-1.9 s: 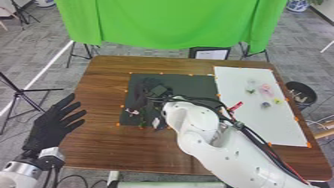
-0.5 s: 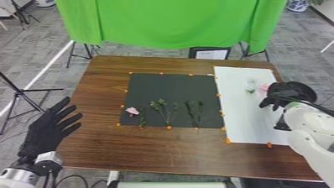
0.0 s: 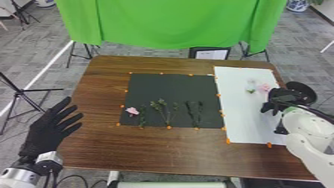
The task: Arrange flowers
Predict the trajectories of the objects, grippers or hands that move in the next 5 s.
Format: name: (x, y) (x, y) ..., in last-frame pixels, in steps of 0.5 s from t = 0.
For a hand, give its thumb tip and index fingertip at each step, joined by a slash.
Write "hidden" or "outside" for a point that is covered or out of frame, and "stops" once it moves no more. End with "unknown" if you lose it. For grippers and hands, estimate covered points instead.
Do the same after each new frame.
left black-gloved robot hand: (49, 110)/(70, 98) (49, 109)/(70, 97) (49, 109)/(70, 97) (52, 108)/(73, 96) (55, 106)/(76, 94) (57, 105)/(78, 93) (58, 104)/(79, 92) (58, 104)/(79, 92) (58, 104)/(78, 92) (56, 105)/(77, 93) (53, 108)/(74, 96)
right black-gloved robot hand: (261, 111)/(268, 103) (262, 109)/(267, 103) (244, 99)/(249, 94) (182, 93)/(185, 87) (142, 92)/(143, 87) (137, 99)/(136, 92) (139, 100)/(137, 93) (139, 101)/(138, 92) (138, 99)/(138, 90) (130, 92)/(134, 80) (190, 72)/(194, 54)

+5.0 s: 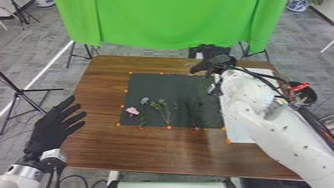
yellow flower head: (278, 101) (278, 101) hidden hidden hidden hidden (174, 75) (160, 89) (159, 94) hidden (158, 102)
right black-gloved robot hand: (190, 72)/(194, 54) (269, 91)/(284, 76) (271, 96)/(283, 85) (274, 102)/(281, 94) (271, 103)/(274, 97) (246, 86)/(250, 80) (175, 80)/(174, 74) (161, 93)/(159, 87) (159, 98)/(157, 92) (157, 100)/(157, 93) (162, 93)/(164, 80)

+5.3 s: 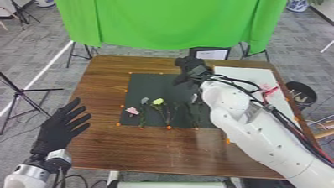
light blue flower head: (250, 89) hidden hidden hidden hidden hidden hidden hidden hidden (171, 103) (171, 103)
right black-gloved robot hand: (173, 84)/(176, 64) (220, 82)/(228, 64) (240, 92)/(247, 81) (245, 95)/(251, 87) (232, 95)/(238, 88) (207, 97)/(212, 90) (181, 98)/(185, 92) (176, 95)/(181, 87) (184, 89)/(191, 77) (193, 83)/(202, 67) (208, 84)/(216, 70)

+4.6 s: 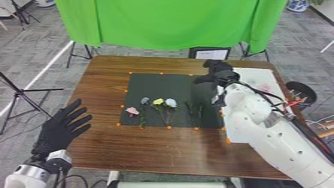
large pink flower head: (266, 89) hidden hidden hidden hidden hidden hidden hidden (189, 100) stops
right black-gloved robot hand: (194, 81)/(204, 65) (211, 85)/(219, 72) (229, 88)/(235, 78) (246, 91)/(250, 85) (201, 93)/(202, 87) (192, 94)/(193, 88) (204, 91)/(208, 82) (220, 87)/(226, 75) (235, 83)/(245, 67) (246, 87)/(254, 75) (249, 86)/(255, 79)

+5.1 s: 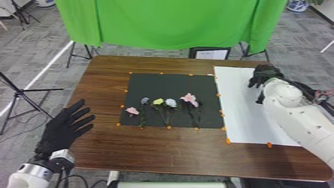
pale grey-green flower head: hidden hidden hidden hidden hidden hidden (222, 96) (218, 99) (212, 103) (210, 109) (209, 111)
right black-gloved robot hand: (249, 86)/(255, 79) (244, 81)/(250, 74) (240, 76)/(245, 70) (240, 88)/(249, 78) (240, 87)/(247, 80) (233, 84)/(239, 78) (226, 91)/(230, 86) (220, 101)/(223, 95) (214, 108)/(217, 101) (212, 114)/(215, 107) (226, 108)/(223, 100)

